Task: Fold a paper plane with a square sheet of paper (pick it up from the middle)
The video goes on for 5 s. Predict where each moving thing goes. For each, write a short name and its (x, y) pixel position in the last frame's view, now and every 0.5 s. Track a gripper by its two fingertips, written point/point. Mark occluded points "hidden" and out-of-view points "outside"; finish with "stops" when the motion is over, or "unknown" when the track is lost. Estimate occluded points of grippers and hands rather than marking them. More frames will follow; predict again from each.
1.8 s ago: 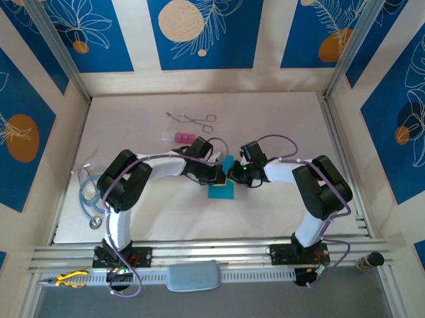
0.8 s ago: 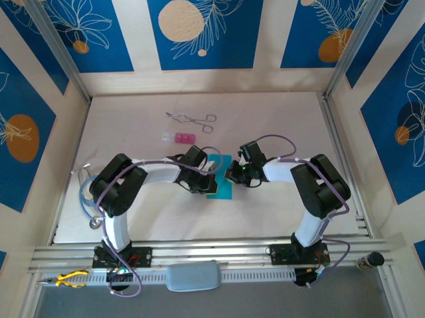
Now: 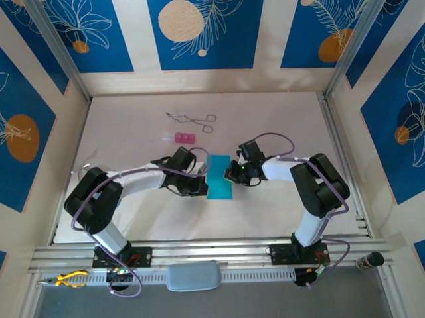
turquoise folded paper: (219, 177) (219, 178) (220, 179) (220, 180) (220, 180) (219, 180) (219, 179) (219, 179) (218, 179) (222, 176) (232, 167)
robot's left gripper: (206, 194)/(207, 194) (213, 185)/(214, 185) (214, 187)/(214, 187) (214, 187)/(214, 187) (214, 187)/(214, 187) (214, 187)/(214, 187) (214, 188)/(215, 187) (214, 187)/(215, 187) (214, 187)/(215, 187) (213, 176)/(214, 176) (193, 164)/(198, 163)
robot's right gripper: (227, 177)/(227, 177) (227, 174)/(228, 175) (231, 188)/(238, 191) (232, 194)/(237, 197) (230, 195)/(235, 197) (221, 185)/(229, 190) (221, 179)/(229, 184) (223, 179)/(228, 182) (225, 178)/(229, 181) (226, 179)/(227, 179) (237, 167)/(237, 167)

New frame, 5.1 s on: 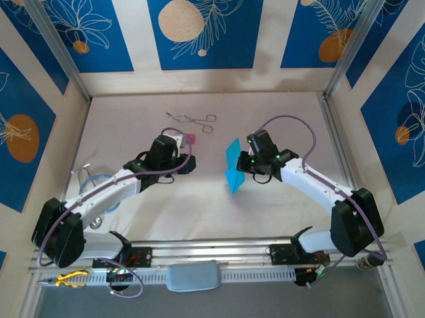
turquoise folded paper: (234, 166) (232, 171) (230, 176) (226, 181) (217, 182) stops
robot's left gripper: (188, 161)/(193, 161) (161, 160)/(184, 159) (151, 162)/(174, 160) (142, 166)/(166, 161) (151, 169)/(172, 165) (183, 175)/(192, 173) (193, 183)/(201, 180) (198, 184)/(205, 181) (202, 187)/(208, 185) stops
robot's right gripper: (241, 164)/(241, 164) (250, 162)/(250, 162) (240, 170)/(240, 170) (220, 176)/(221, 176) (204, 186)/(213, 183) (228, 181)/(229, 182) (225, 180)/(225, 180) stops

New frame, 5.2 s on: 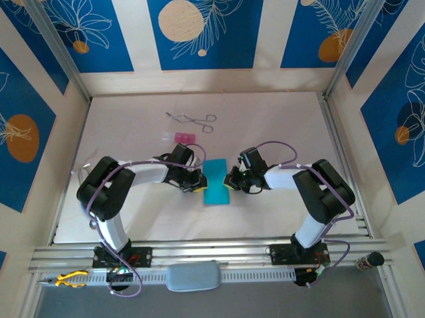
robot's left gripper: (205, 188)/(207, 187) (207, 184)/(207, 184) (207, 184)/(207, 183) (208, 181)/(208, 181) (208, 181)/(208, 180) (208, 181)/(208, 181) (208, 181)/(208, 181) (208, 181)/(208, 181) (208, 181)/(208, 181) (198, 178)/(204, 175) (205, 162)/(208, 161)
robot's right gripper: (226, 183)/(226, 183) (226, 183)/(229, 185) (226, 181)/(235, 183) (220, 187)/(230, 182) (215, 198)/(222, 188) (207, 204)/(213, 193) (208, 199)/(213, 191) (210, 195)/(212, 192) (211, 193)/(211, 193) stops

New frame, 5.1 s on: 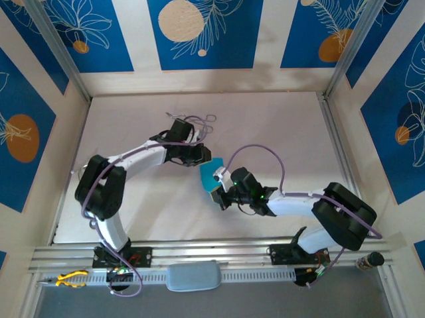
robot's left gripper: (207, 161)/(210, 159) (210, 168)/(211, 168) (209, 171)/(209, 171) (209, 171)/(209, 171) (209, 171)/(209, 171) (209, 171)/(209, 171) (209, 171)/(209, 171) (209, 171)/(209, 170) (209, 170)/(210, 170) (209, 170)/(210, 170) (208, 163)/(211, 162)
robot's right gripper: (212, 192)/(212, 192) (208, 191)/(208, 191) (211, 187)/(211, 187) (216, 184)/(216, 184) (219, 184)/(219, 184) stops

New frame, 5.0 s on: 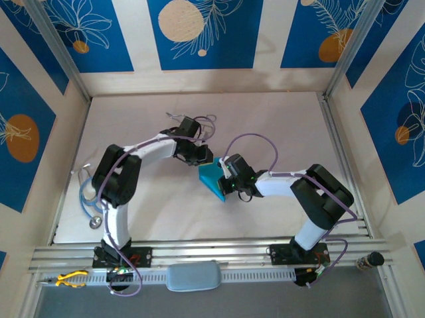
robot's left gripper: (208, 163)/(211, 162) (208, 177)/(208, 176) (213, 178)/(213, 178) (214, 182)/(214, 182) stops
robot's right gripper: (222, 182)/(222, 182) (222, 182)/(222, 182) (222, 182)/(222, 182) (222, 183)/(222, 183) (221, 183)/(221, 183) (223, 176)/(228, 175) (216, 192)/(216, 192) (212, 193)/(212, 193) (215, 196)/(215, 196) (219, 198)/(220, 198) (225, 199)/(226, 200)

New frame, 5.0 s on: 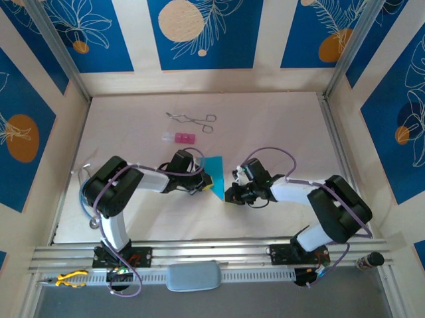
robot's left gripper: (213, 184)/(213, 184) (212, 184)/(213, 183) (212, 184)/(212, 184) (214, 187)/(214, 186) (205, 180)/(205, 179) (197, 176)/(197, 176) (198, 173)/(199, 173) (206, 181)/(206, 180) stops
robot's right gripper: (225, 200)/(226, 200) (217, 189)/(217, 189) (219, 192)/(219, 192) (219, 192)/(219, 192) (219, 192)/(219, 192) (219, 192)/(219, 192) (219, 192)/(219, 192) (220, 192)/(220, 192) (210, 185)/(211, 185) (210, 191)/(211, 191) (223, 198)/(224, 198)

